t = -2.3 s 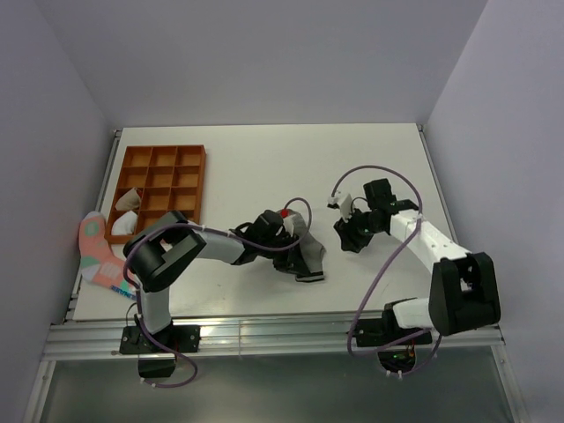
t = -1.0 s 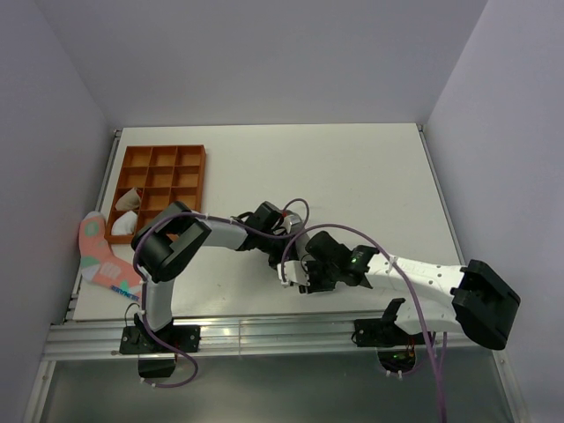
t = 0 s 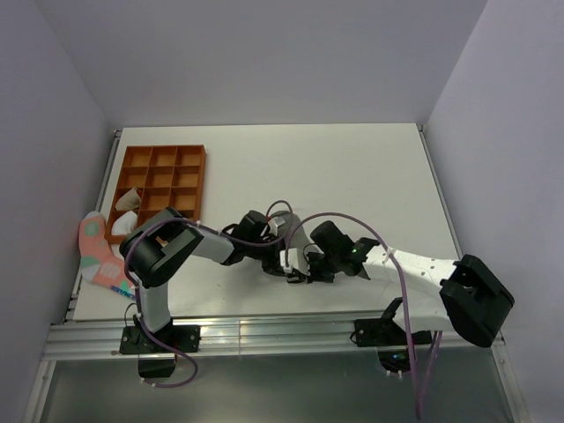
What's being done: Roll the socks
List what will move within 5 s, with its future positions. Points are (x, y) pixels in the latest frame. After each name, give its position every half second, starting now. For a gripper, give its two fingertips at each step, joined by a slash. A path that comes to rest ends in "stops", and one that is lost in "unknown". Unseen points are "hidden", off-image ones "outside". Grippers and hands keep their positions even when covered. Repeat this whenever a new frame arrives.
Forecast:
robot's right gripper: (309, 279)/(309, 275) (317, 275)/(317, 275) (325, 273)/(324, 266) (313, 286)/(311, 275) (310, 284)/(309, 272) (308, 277)/(308, 273) (313, 278)/(313, 275) (315, 280)/(314, 273) (315, 284)/(313, 271) (312, 278)/(312, 265) (310, 278)/(309, 266)

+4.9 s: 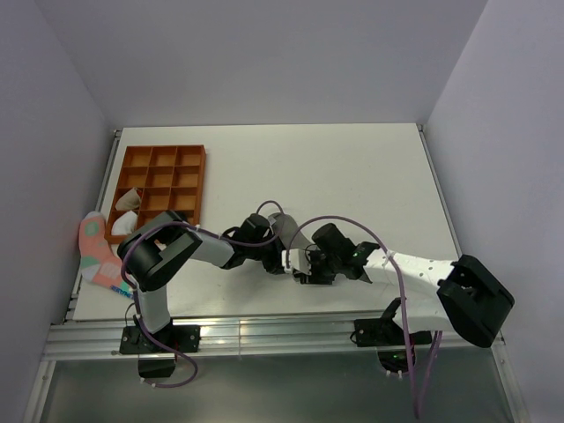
grey sock with black stripes: (293, 249) (290, 249) (289, 255) (290, 260) (290, 261) (290, 261) (290, 261) (292, 261) (296, 261) stops
robot's left gripper: (299, 268)/(299, 268) (295, 269)/(298, 266) (274, 261)/(278, 258) (275, 257)/(280, 258) (287, 274)/(292, 278) (294, 273)/(299, 278) (296, 277)/(301, 282) (302, 278)/(304, 280) (307, 277)/(308, 278) (306, 277)/(307, 278) (301, 276)/(302, 276)
robot's right gripper: (311, 279)/(310, 266) (308, 275)/(308, 271) (310, 283)/(309, 279) (308, 287)/(308, 284) (307, 286)/(307, 283) (306, 286)/(307, 284) (306, 286)/(307, 284) (309, 286)/(309, 283) (310, 278)/(312, 272) (318, 255)/(322, 248) (321, 252)/(324, 243)

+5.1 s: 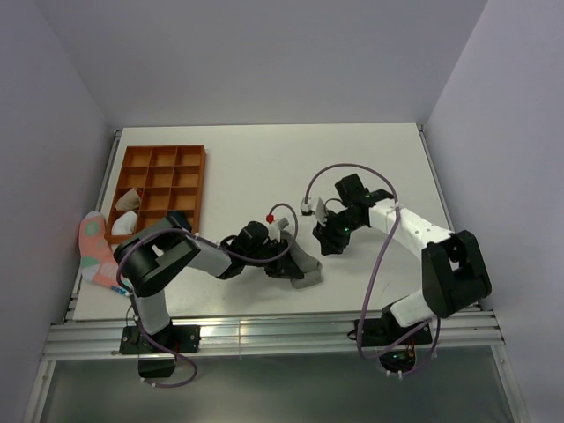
grey sock with black stripes: (299, 262) (294, 263) (294, 263) (294, 263) (291, 262) (288, 262) (286, 266) (285, 270) stops
robot's left gripper: (300, 276)/(301, 276) (292, 277)/(294, 277) (292, 278)/(293, 277) (291, 278)/(293, 277) (289, 278)/(290, 278) (281, 274)/(285, 272) (269, 270)/(272, 268) (272, 270)/(272, 270) (275, 280)/(277, 281) (286, 277)/(290, 280) (285, 277)/(291, 282)
robot's right gripper: (322, 254)/(324, 244) (313, 279)/(311, 266) (302, 288)/(299, 274) (302, 289)/(299, 276) (298, 285)/(297, 279) (299, 283)/(298, 278) (301, 287)/(300, 283) (299, 289)/(299, 286) stops

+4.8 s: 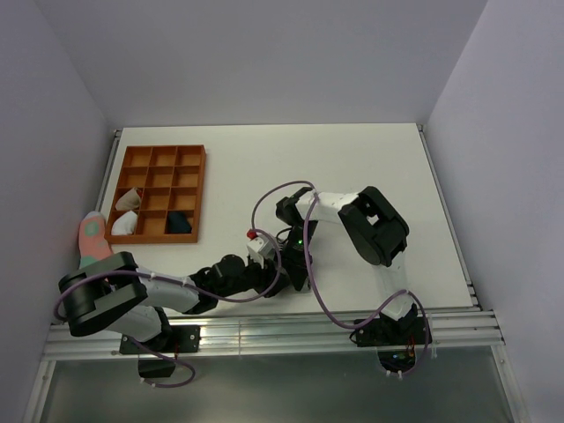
robot's left gripper: (285, 276)/(291, 281) (286, 278)/(292, 283) (287, 279)/(294, 284) (285, 279)/(292, 285) (290, 282)/(293, 284) (291, 282)/(291, 282) (291, 283)/(291, 283) (289, 286)/(289, 286) (289, 289)/(289, 289) stops
robot's right gripper: (297, 290)/(297, 287) (297, 290)/(297, 287) (297, 290)/(298, 287) (297, 290)/(297, 288) (298, 289)/(298, 287) (297, 285)/(298, 281) (295, 263)/(296, 259) (306, 244)/(307, 239) (315, 262)/(315, 251) (310, 293)/(306, 277) (306, 301)/(300, 285)

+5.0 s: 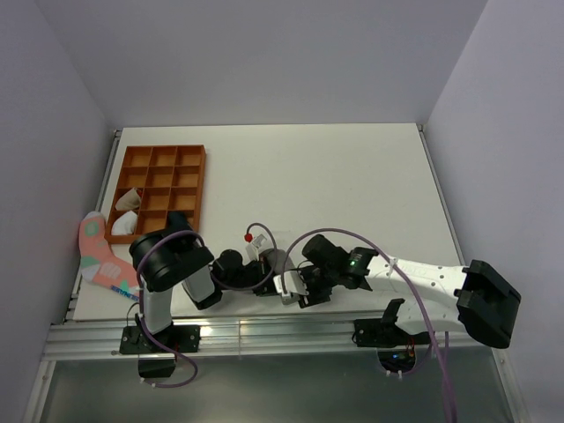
grey sock with black stripes: (285, 278) (283, 276) (281, 273) (280, 271) (281, 269) (283, 269) (280, 268) stops
robot's left gripper: (290, 291)/(290, 291) (289, 289)/(289, 289) (283, 279)/(284, 279) (267, 259)/(268, 258) (271, 258)/(271, 258) (277, 255)/(277, 255) (275, 255)/(277, 254) (267, 255)/(272, 254) (253, 259)/(257, 259) (268, 263)/(274, 267) (273, 265)/(280, 270)
robot's right gripper: (306, 301)/(300, 285) (300, 294)/(298, 288) (295, 289)/(294, 284) (294, 289)/(293, 283) (295, 289)/(293, 284) (292, 289)/(291, 284) (288, 285)/(288, 282) (288, 282)/(289, 280) stops

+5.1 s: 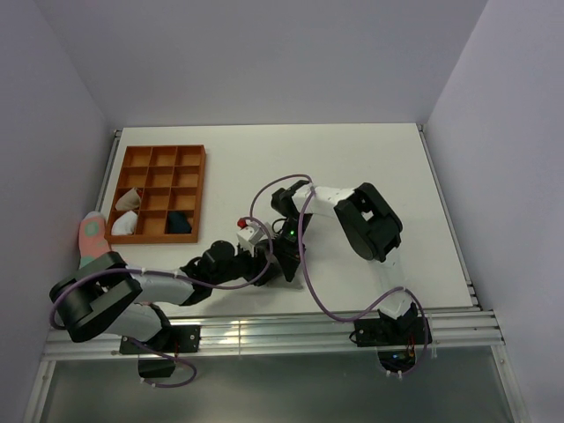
grey sock with black stripes: (278, 268) (278, 268) (278, 268) (279, 269) (279, 269) (279, 270) (279, 270) (279, 270) (281, 269) (286, 268) (293, 266)
robot's left gripper: (273, 265)/(280, 270) (275, 271)/(282, 276) (280, 274)/(281, 275) (280, 272)/(281, 272) (280, 274)/(281, 274) (280, 274)/(281, 275) (281, 275)/(282, 276) (281, 276)/(282, 277) (281, 276)/(282, 277) (282, 279)/(283, 280) (289, 276)/(291, 276)
robot's right gripper: (289, 280)/(290, 278) (289, 280)/(290, 278) (289, 280)/(291, 278) (289, 265)/(294, 260) (273, 236)/(279, 230) (268, 247)/(274, 241) (269, 252)/(274, 246) (270, 256)/(275, 249) (275, 252)/(275, 252) (290, 251)/(290, 251) (297, 249)/(297, 249)

